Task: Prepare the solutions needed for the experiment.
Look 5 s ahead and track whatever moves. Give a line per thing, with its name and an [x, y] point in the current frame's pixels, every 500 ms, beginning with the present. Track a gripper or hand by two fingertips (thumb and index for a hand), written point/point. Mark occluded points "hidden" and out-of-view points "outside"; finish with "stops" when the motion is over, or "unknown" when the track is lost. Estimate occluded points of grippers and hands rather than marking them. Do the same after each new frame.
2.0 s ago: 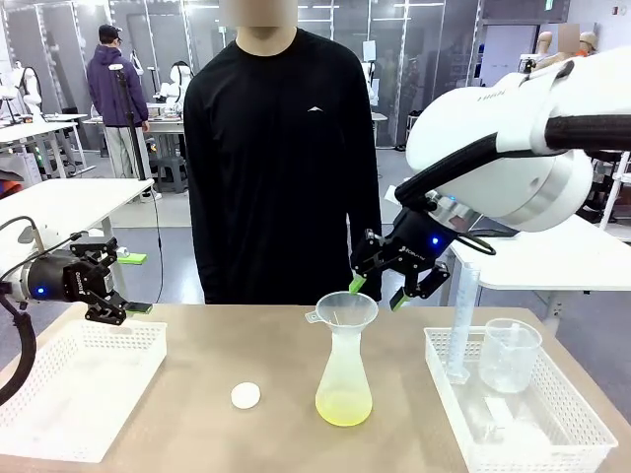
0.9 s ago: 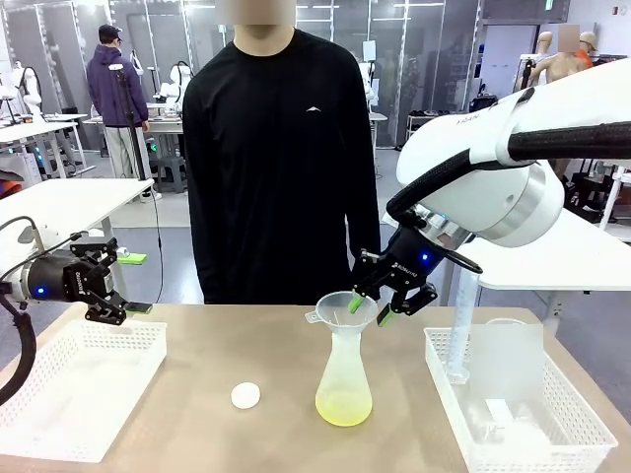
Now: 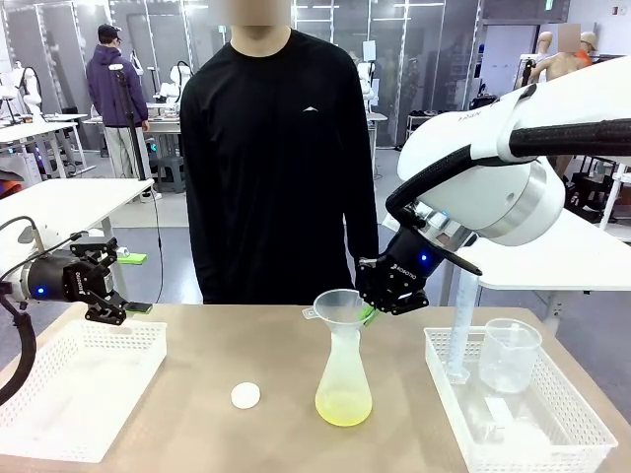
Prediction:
clear plastic funnel: [343, 314] [346, 295] [355, 269] [390, 257] [464, 274] [481, 314] [499, 355] [497, 386] [498, 400] [509, 401] [523, 399]
conical flask with yellow liquid: [344, 380] [344, 380] [344, 380] [344, 380] [344, 380] [344, 380] [344, 380] [344, 380] [344, 380] [332, 359] [317, 332]
hand on the right: outside outside outside outside [359, 300]/[365, 305] [355, 292]/[360, 300] [352, 284]/[356, 294] [339, 318]/[369, 338] [331, 338]/[359, 355] [324, 318]/[342, 335] [317, 290]/[325, 308]
robot's right gripper: [362, 322]/[361, 321] [367, 304]/[365, 303] [377, 271]/[375, 270] [408, 260]/[406, 259] [531, 273]/[529, 272] [548, 297]/[546, 295] [531, 356]/[528, 355] [522, 378]/[510, 372] [524, 384]/[499, 371] stops

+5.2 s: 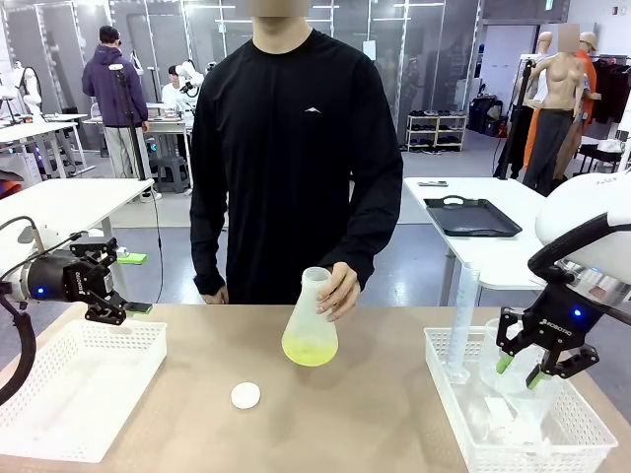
conical flask with yellow liquid: [312, 321] [317, 309] [315, 300] [310, 293] [303, 287] [306, 287] [306, 289] [300, 320] [296, 349] [296, 364] [295, 378]
white screw cap: [246, 395] [246, 395] [262, 341] [289, 251] [301, 239] [301, 242] [304, 246] [299, 275] [295, 302] [295, 318] [294, 333]
hand on the left: [226, 303]/[219, 309] [245, 354]/[239, 371] [266, 325]/[263, 345] [289, 241]/[289, 259] [298, 232]/[297, 248] [295, 233]/[291, 246] [300, 237]/[298, 250] [302, 267]/[298, 287] [293, 283]/[286, 301] [279, 281]/[273, 293] [265, 280]/[260, 286]
hand on the right: [314, 279]/[318, 298] [309, 270]/[323, 282] [305, 262]/[320, 274] [300, 256]/[310, 271] [293, 251]/[301, 262] [292, 251]/[302, 261] [294, 253]/[305, 264] [322, 268]/[326, 277] [347, 280]/[348, 289] [357, 285]/[361, 294] [368, 290]/[374, 299]
robot's left gripper: [146, 263]/[151, 307] [146, 264]/[151, 307] [146, 264]/[151, 307] [146, 264]/[151, 307] [146, 264]/[151, 307] [146, 264]/[151, 307] [146, 264]/[151, 307] [146, 264]/[151, 307] [146, 264]/[151, 307] [146, 264]/[151, 307] [143, 259]/[157, 289]
robot's right gripper: [526, 385]/[499, 370] [496, 347]/[473, 332] [457, 312]/[445, 292] [460, 301]/[462, 277] stops

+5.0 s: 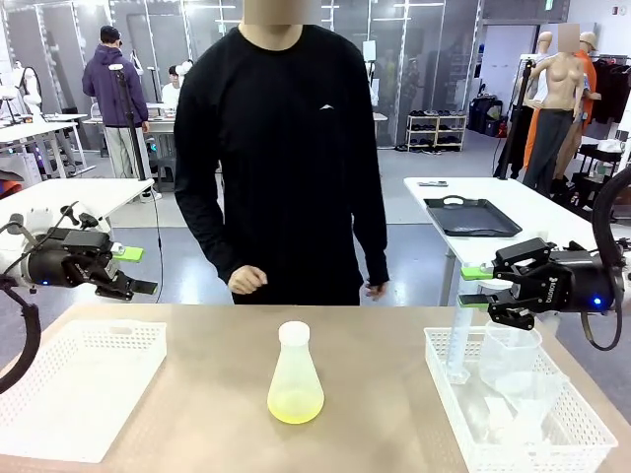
clear plastic funnel: [530, 398] [530, 398] [530, 398] [530, 398] [523, 393] [507, 375] [476, 285] [464, 224] [461, 206] [465, 202] [477, 201]
white perforated basket: [515, 404] [515, 404] [515, 404] [515, 404] [507, 399] [490, 380] [458, 289] [448, 227] [447, 210] [454, 207] [465, 205]
clear graduated cylinder: [462, 324] [462, 324] [462, 324] [462, 324] [459, 319] [452, 305] [434, 236] [428, 189] [427, 177] [431, 175] [442, 177]
clear plastic beaker: [510, 356] [510, 356] [510, 356] [510, 356] [506, 351] [497, 337] [471, 263] [459, 209] [456, 195] [457, 191] [465, 191]
hand on the left: [265, 280]/[260, 286] [235, 305]/[230, 311] outside [372, 280]/[367, 287] [435, 357]/[443, 379] [473, 401]/[487, 429] [446, 302]/[449, 315] [441, 235]/[442, 248] [442, 215]/[444, 229] [455, 209]/[455, 222] [472, 205]/[470, 217]
hand on the right: [368, 290]/[374, 299] [367, 281]/[371, 289] [353, 272]/[355, 282] [381, 257]/[378, 266] [408, 288]/[414, 295] [429, 307]/[444, 314] [422, 248]/[441, 256] [421, 199]/[435, 204] [418, 186]/[429, 192] [414, 185]/[425, 191] outside
robot's left gripper: [143, 259]/[157, 289] [143, 262]/[158, 289] [142, 286]/[163, 289] [142, 300]/[163, 296] [141, 309]/[167, 294] [139, 315]/[166, 296] [141, 317]/[168, 293] [155, 311]/[174, 282] [182, 302]/[192, 272] [231, 319]/[242, 287] [259, 323]/[273, 293]

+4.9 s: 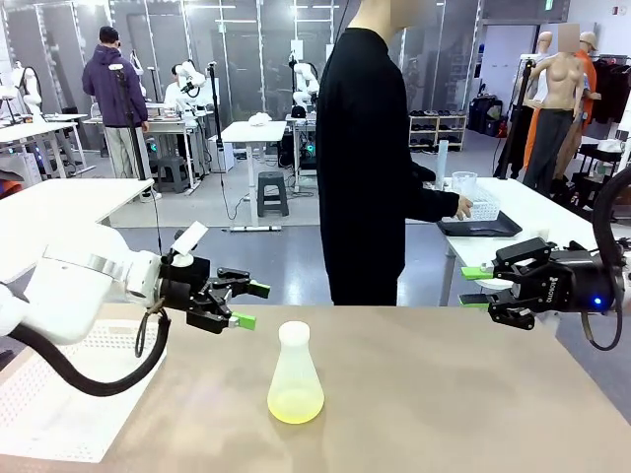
clear plastic funnel: [475, 200] [483, 206] stops
conical flask with yellow liquid: [295, 378] [295, 378] [295, 378] [295, 378] [295, 378] [295, 378] [296, 378] [297, 377] [297, 375] [294, 373] [274, 353]
white screw cap: [294, 333] [294, 333] [294, 333] [294, 333] [294, 333] [294, 333] [295, 333] [296, 332] [296, 328] [290, 326] [270, 303]
white perforated basket: [463, 204] [471, 211] stops
clear graduated cylinder: [440, 175] [450, 183] stops
clear plastic beaker: [463, 189] [472, 197] stops
hand on the left: [471, 204]/[469, 216] [476, 211]/[473, 223] [485, 213]/[483, 224] [487, 213]/[484, 225] [487, 214]/[479, 229] stops
robot's left gripper: [256, 324]/[269, 293] [270, 328]/[286, 300] [271, 341]/[287, 313] [271, 343]/[287, 315] [272, 352]/[288, 324] [285, 358]/[299, 331] [306, 370]/[321, 343] [317, 363]/[327, 344] [321, 353]/[324, 348] [317, 350]/[321, 342] [322, 334]/[326, 328]

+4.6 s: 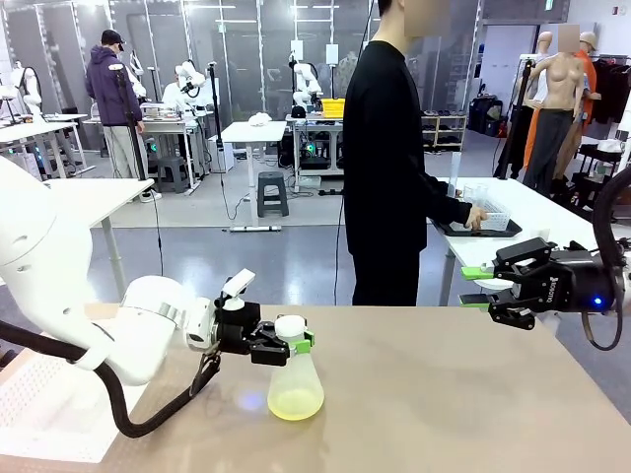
conical flask with yellow liquid: [294, 373] [269, 347] [244, 321] [189, 291] [105, 277] [67, 298] [67, 321] [76, 344] [84, 362] stops
white screw cap: [290, 326] [264, 297] [239, 269] [180, 238] [87, 226] [45, 249] [46, 274] [58, 297] [70, 317] stops
robot's left gripper: [318, 349]/[321, 342] [323, 327]/[327, 320] [300, 298]/[305, 290] [222, 262]/[227, 254] [118, 238]/[121, 231] [80, 261]/[82, 255] [83, 293]/[87, 287] [91, 321]/[95, 314] [101, 332]/[105, 325] [103, 333]/[108, 323] [93, 344]/[107, 321]

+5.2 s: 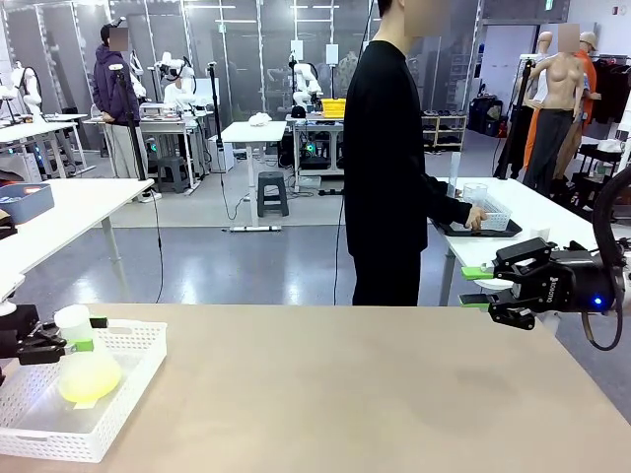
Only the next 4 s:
robot's left gripper: [90, 348]/[105, 322] [83, 349]/[99, 323] [83, 349]/[100, 323] [83, 349]/[100, 323] [48, 320]/[63, 299] outside/[20, 295] outside outside/[2, 312] outside

